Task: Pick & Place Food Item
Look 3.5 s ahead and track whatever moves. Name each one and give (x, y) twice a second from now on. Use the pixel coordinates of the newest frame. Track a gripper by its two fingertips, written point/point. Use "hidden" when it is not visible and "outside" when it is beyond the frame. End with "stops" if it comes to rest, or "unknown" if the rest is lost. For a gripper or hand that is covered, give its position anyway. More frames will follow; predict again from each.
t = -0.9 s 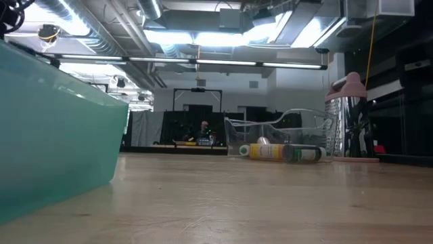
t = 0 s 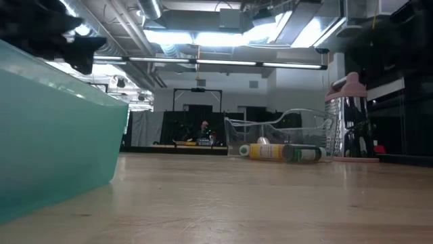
robot's left gripper: (105, 41)/(84, 24) (122, 73)/(124, 65) (98, 82)/(108, 78) (89, 82)/(100, 80) stops
robot's right gripper: (366, 26)/(347, 43) (352, 37)/(339, 51) stops

